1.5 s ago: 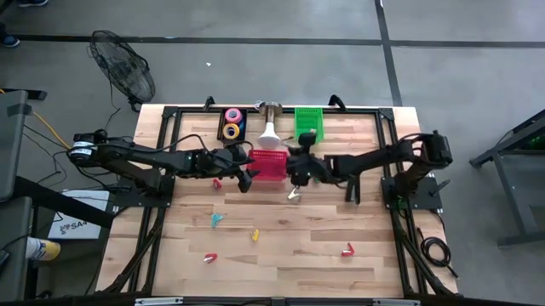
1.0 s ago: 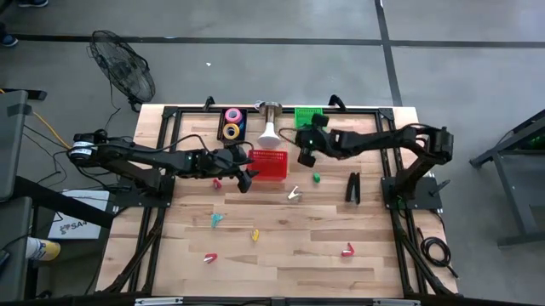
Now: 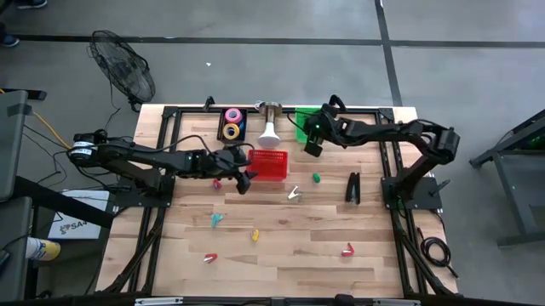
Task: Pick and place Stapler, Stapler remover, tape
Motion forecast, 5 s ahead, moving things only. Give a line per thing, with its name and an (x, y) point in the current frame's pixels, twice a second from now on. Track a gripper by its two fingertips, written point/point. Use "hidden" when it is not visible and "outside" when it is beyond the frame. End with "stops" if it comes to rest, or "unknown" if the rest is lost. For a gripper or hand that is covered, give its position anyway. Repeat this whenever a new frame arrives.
teal staple remover: (216, 219) hidden hidden hidden (216, 219) hidden hidden hidden hidden (271, 189) (272, 190)
robot's left gripper: (252, 164)/(258, 173) (233, 178)/(240, 186) (215, 197)/(224, 203) (213, 206)/(222, 212) (208, 221)/(218, 226) (206, 221)/(217, 226) (214, 221)/(219, 224) (225, 216)/(226, 217) (250, 196)/(250, 197) (267, 191)/(267, 192) (270, 191)/(270, 192)
robot's right gripper: (308, 130)/(311, 123) (305, 144)/(307, 134) (304, 152)/(306, 143) (306, 157)/(309, 148) (308, 159)/(310, 150) (308, 159)/(310, 151) (308, 159)/(310, 151) (303, 171)/(304, 162) (293, 193)/(291, 184) (283, 190)/(281, 183) (282, 199)/(279, 192)

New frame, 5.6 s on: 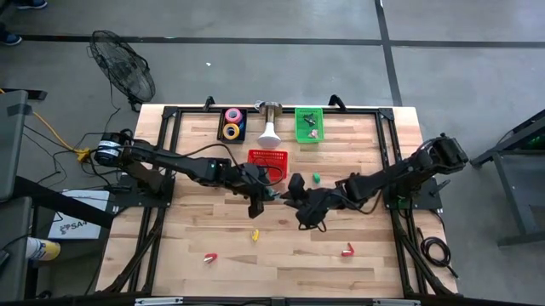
teal staple remover: (273, 193) (277, 198) (278, 199) (278, 200) (277, 195) (285, 183) hidden hidden hidden hidden (307, 120)
robot's left gripper: (273, 197)/(273, 198) (277, 205)/(277, 206) (277, 208)/(277, 209) (278, 208)/(278, 209) (279, 201)/(279, 205) (274, 190)/(275, 194) (267, 186)/(269, 190) (267, 185)/(268, 189) (267, 185)/(268, 189) (267, 185)/(268, 189) (266, 180)/(268, 185)
robot's right gripper: (284, 203)/(281, 198) (283, 206)/(280, 202) (282, 205)/(281, 204) (281, 204)/(281, 204) (282, 201)/(282, 201) (288, 191)/(288, 191) (298, 159)/(298, 159) (307, 134)/(307, 134) (308, 124)/(308, 124) stops

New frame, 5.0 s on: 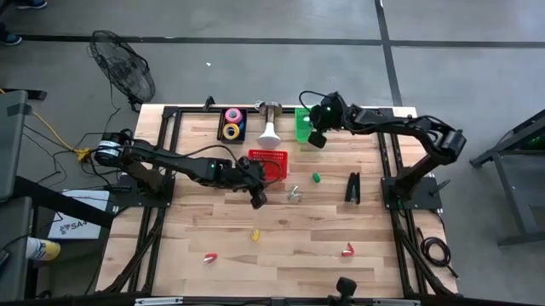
robot's left gripper: (266, 180)/(268, 185) (265, 171)/(267, 176) (266, 171)/(268, 176) (267, 167)/(269, 171) (242, 155)/(245, 159) (230, 157)/(233, 160) (227, 157)/(230, 161) stops
robot's right gripper: (309, 122)/(309, 122) (306, 126)/(306, 124) (305, 132)/(309, 125) (309, 135)/(312, 127) (304, 163)/(302, 154) (302, 182)/(298, 173) (299, 194)/(293, 183) (293, 201)/(287, 190) (294, 202)/(287, 192) (298, 200)/(290, 191) (299, 199)/(295, 192)

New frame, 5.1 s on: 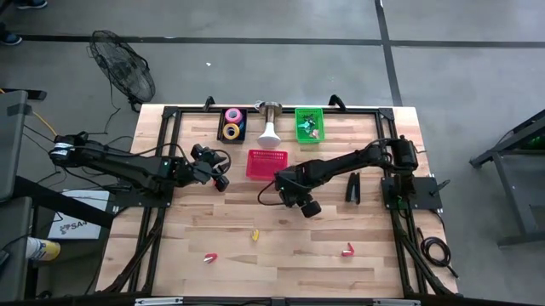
robot's left gripper: (226, 159)/(229, 162) (227, 160)/(230, 163) (227, 160)/(230, 163) (227, 160)/(230, 163) (227, 160)/(230, 163) (227, 160)/(230, 163) (227, 160)/(230, 164) (228, 157)/(231, 161) (230, 158)/(233, 162) (231, 166)/(232, 171) (231, 168)/(233, 173)
robot's right gripper: (299, 198)/(296, 192) (300, 197)/(298, 194) (303, 177)/(301, 173) (298, 135)/(299, 131) (304, 127)/(306, 123) (306, 123)/(309, 118) (308, 123)/(315, 114) (340, 138)/(350, 132) (350, 165)/(363, 160) (349, 175)/(363, 171) (346, 179)/(362, 176)

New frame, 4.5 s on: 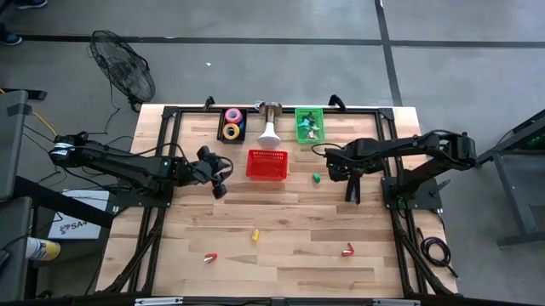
black stapler: (353, 188) (354, 188) (354, 189) (354, 189) (351, 189) (331, 177) (313, 162) hidden hidden hidden hidden
robot's right gripper: (349, 175)/(363, 171) (346, 179)/(362, 176) (346, 186)/(362, 185) (345, 188)/(359, 185) (345, 190)/(354, 188) (326, 180)/(333, 175) (289, 159)/(293, 150) (266, 156)/(268, 147) (265, 159)/(266, 150) (265, 162)/(265, 153) (263, 164)/(264, 156)

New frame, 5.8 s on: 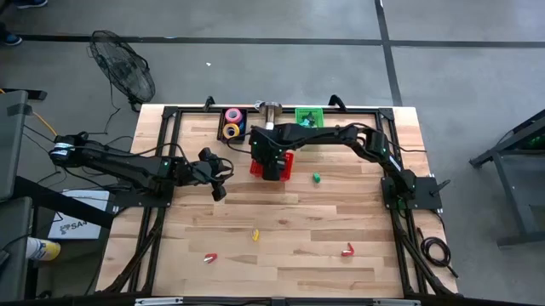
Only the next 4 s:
small green tape roll: (316, 178) (316, 178) (316, 178) (316, 178) (316, 178) (317, 179) (323, 185) stops
robot's right gripper: (266, 169)/(266, 158) (267, 169)/(268, 157) (293, 163)/(300, 151) (305, 162)/(312, 151) (313, 169)/(322, 161) (315, 176)/(325, 170) (314, 178)/(325, 172) (318, 184)/(329, 178) (320, 189)/(330, 182)

